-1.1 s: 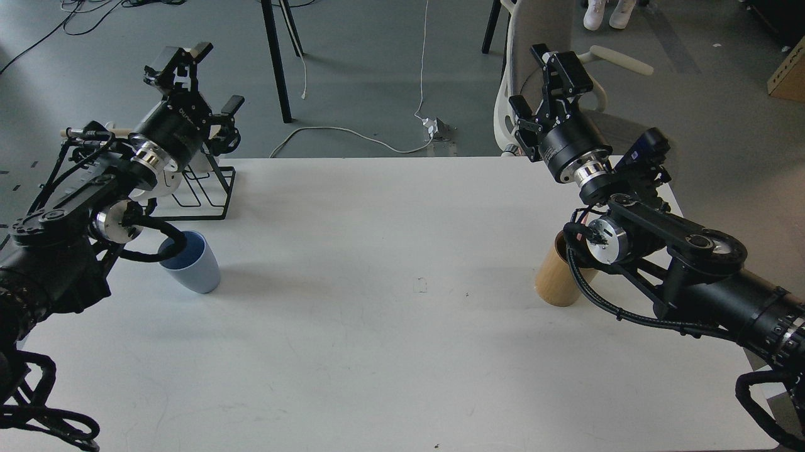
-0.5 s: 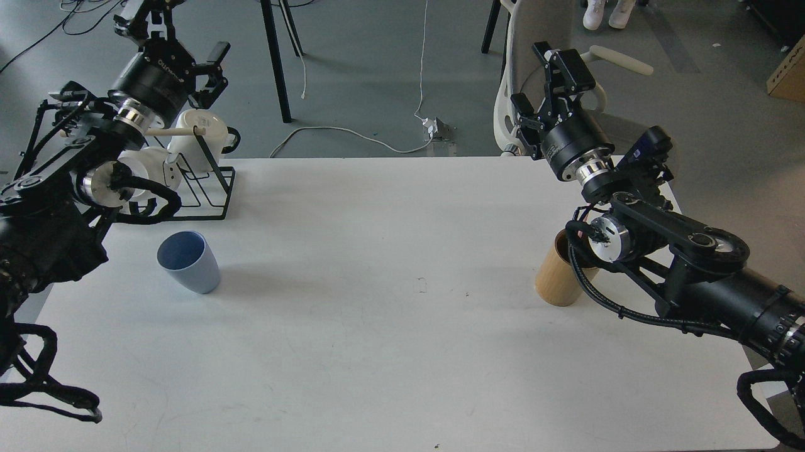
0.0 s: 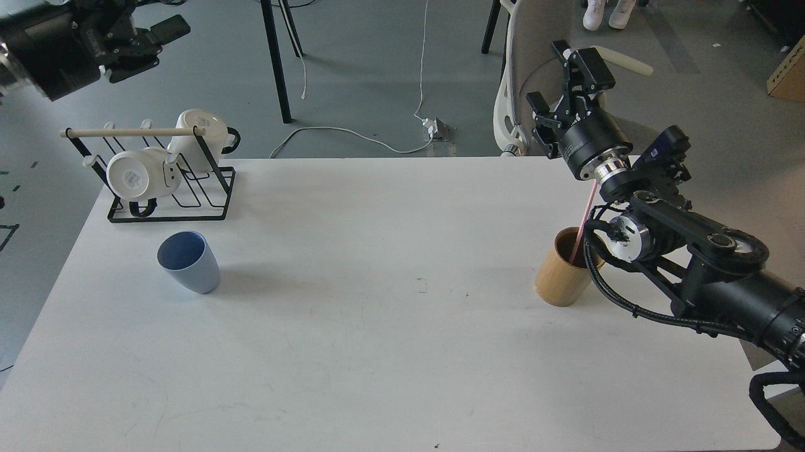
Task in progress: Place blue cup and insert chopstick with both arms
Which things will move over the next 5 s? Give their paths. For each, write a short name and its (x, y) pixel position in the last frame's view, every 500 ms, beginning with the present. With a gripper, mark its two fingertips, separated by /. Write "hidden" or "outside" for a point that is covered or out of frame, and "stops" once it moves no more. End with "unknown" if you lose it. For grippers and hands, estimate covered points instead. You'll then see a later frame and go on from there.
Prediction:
blue cup: (190, 262) (190, 262) (190, 262) (192, 259) (228, 240) (347, 222) (371, 255) (378, 265) stops
robot's left gripper: outside/(181, 18) (161, 220)/(116, 217) (165, 259)/(122, 256) (166, 252)/(162, 251) (187, 231)/(187, 231) (339, 214)/(339, 214) (360, 234)/(358, 232) (370, 247)/(363, 240) (372, 172)/(337, 165) (314, 76)/(320, 121) (305, 82)/(319, 128)
robot's right gripper: (553, 43)/(530, 90) (561, 69)/(540, 114) (572, 73)/(550, 117) (576, 78)/(554, 122) (578, 82)/(557, 125) (679, 3)/(635, 51) outside/(656, 47) (700, 6)/(655, 55) outside/(686, 44) (677, 127)/(710, 135) (608, 193)/(638, 197)

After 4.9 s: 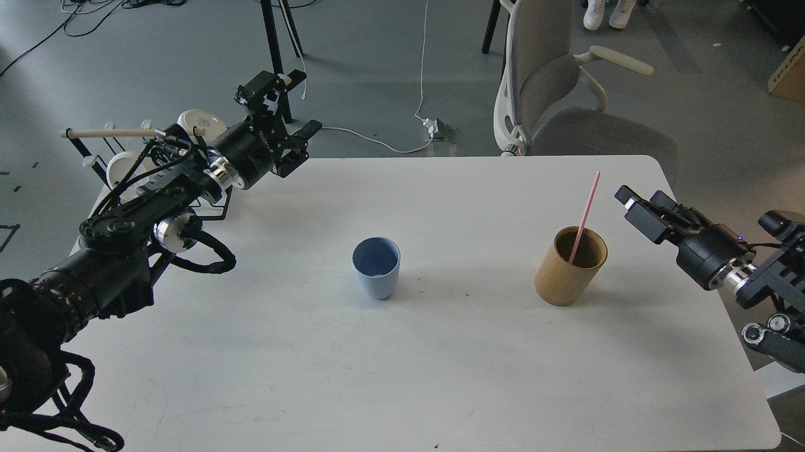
pink chopstick: (580, 235) (580, 235) (580, 235) (576, 234) (581, 217) (618, 103) (450, 151) (398, 186) (383, 206) (372, 231) (374, 235)
robot's left gripper: (304, 82)/(318, 128) (304, 87)/(318, 133) (304, 89)/(318, 134) (301, 89)/(316, 134) (299, 92)/(315, 136) (279, 127)/(294, 169) (251, 163)/(265, 203) (257, 162)/(272, 202) (254, 157)/(270, 198) (255, 156)/(271, 196) (238, 88)/(260, 132)
robot's right gripper: (622, 190)/(654, 195) (587, 196)/(607, 199) (573, 208)/(585, 208) (577, 203)/(579, 203) (593, 178)/(593, 178) (639, 69)/(639, 69) (445, 118)/(445, 118) (392, 150)/(392, 150) (372, 173)/(379, 169) (360, 179)/(393, 162) (492, 23)/(501, 62)

